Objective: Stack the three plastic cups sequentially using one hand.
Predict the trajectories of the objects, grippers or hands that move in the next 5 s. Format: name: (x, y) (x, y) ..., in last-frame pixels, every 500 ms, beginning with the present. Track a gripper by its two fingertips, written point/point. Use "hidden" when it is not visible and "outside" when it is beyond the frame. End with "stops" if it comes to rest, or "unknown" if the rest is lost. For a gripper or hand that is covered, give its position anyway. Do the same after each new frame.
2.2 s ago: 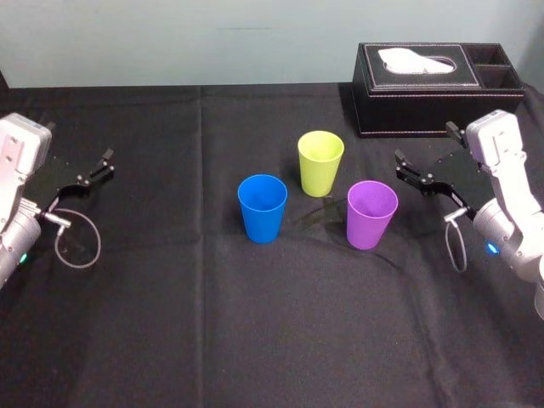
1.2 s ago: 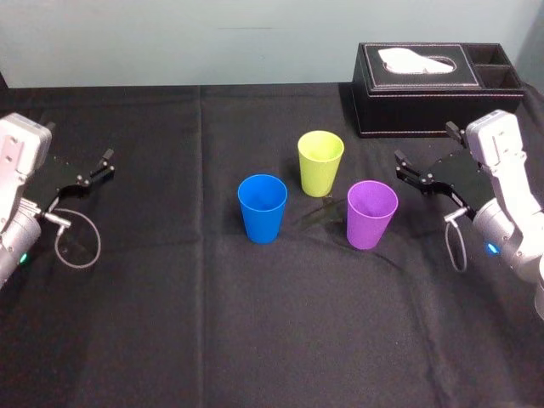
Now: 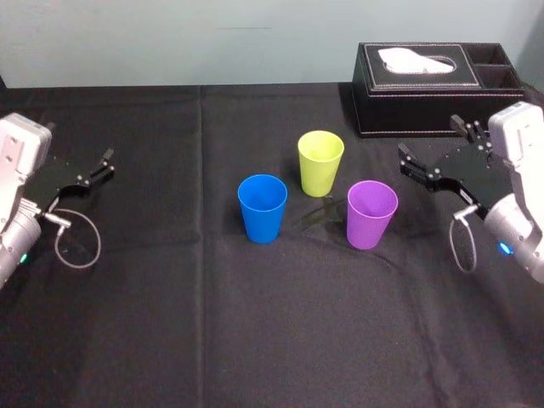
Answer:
purple plastic cup: (371, 214) (371, 214) (371, 214) (371, 214) (371, 214) (371, 214) (371, 214) (371, 213) (361, 182) (350, 150) (339, 118)
right gripper: (401, 146)/(453, 119) (390, 190)/(440, 164) (379, 235)/(426, 208) (365, 245)/(411, 218) (354, 236)/(398, 211) (347, 227)/(391, 204) (342, 218)/(386, 196) (344, 216)/(384, 197) (334, 184)/(375, 165) (324, 152)/(366, 133) (314, 121)/(356, 101)

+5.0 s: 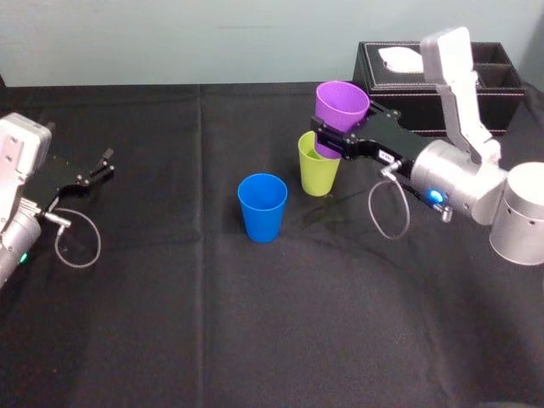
purple plastic cup: (339, 118) (320, 116) (324, 114) (326, 119) (326, 124) (325, 133) (322, 152) stops
right gripper: (314, 121)/(356, 101) (296, 118)/(336, 97) (300, 117)/(339, 96) (302, 122)/(341, 101) (303, 127)/(342, 106) (302, 130)/(342, 108) (301, 132)/(343, 107) (309, 144)/(351, 116) (316, 191)/(357, 156) (304, 248)/(339, 206) (281, 253)/(314, 210)

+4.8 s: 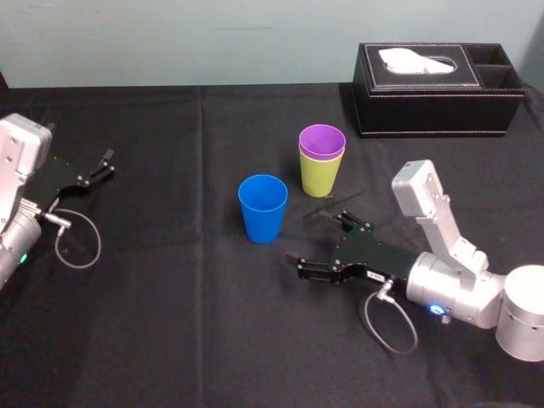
blue plastic cup: (263, 207) (263, 207) (263, 207) (263, 207) (262, 206) (262, 206) (262, 206) (261, 205) (260, 204) (262, 197) (275, 157)
right gripper: (287, 256)/(320, 212) (271, 249)/(305, 207) (259, 242)/(295, 202) (250, 235)/(287, 198) (245, 229)/(281, 192) (243, 225)/(278, 190) (243, 224)/(278, 190) (244, 221)/(277, 190) (245, 219)/(276, 191) (248, 211)/(277, 184) (261, 171)/(291, 145)

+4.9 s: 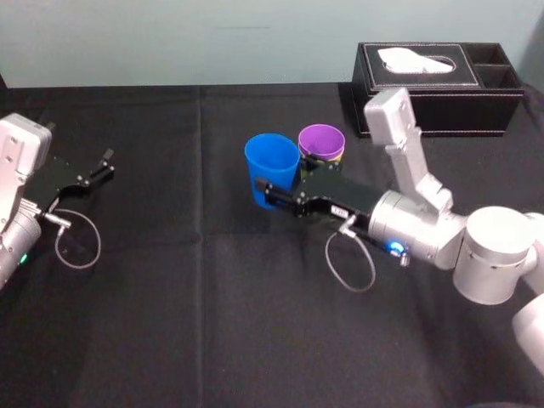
blue plastic cup: (271, 169) (292, 110) (314, 99) (327, 105) (328, 110) (323, 118) (321, 128) (321, 143) (321, 150) stops
right gripper: (257, 183)/(286, 157) (276, 122)/(309, 98) (298, 110)/(331, 88) (310, 114)/(343, 94) (311, 119)/(344, 99) (307, 127)/(339, 105) (304, 135)/(337, 112) (302, 136)/(340, 110) (308, 128)/(350, 103) (341, 116)/(392, 101) (373, 136)/(428, 131)

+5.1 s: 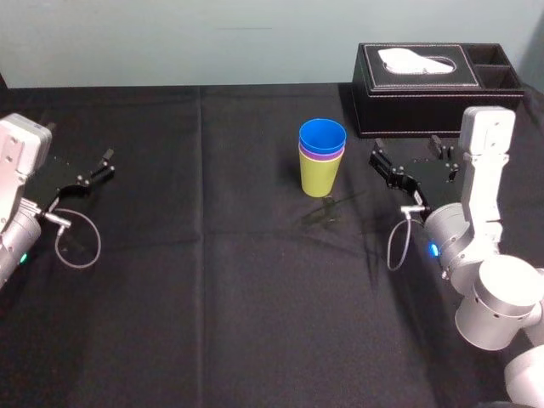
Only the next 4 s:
right gripper: (378, 141)/(434, 138) (374, 151)/(428, 148) stops

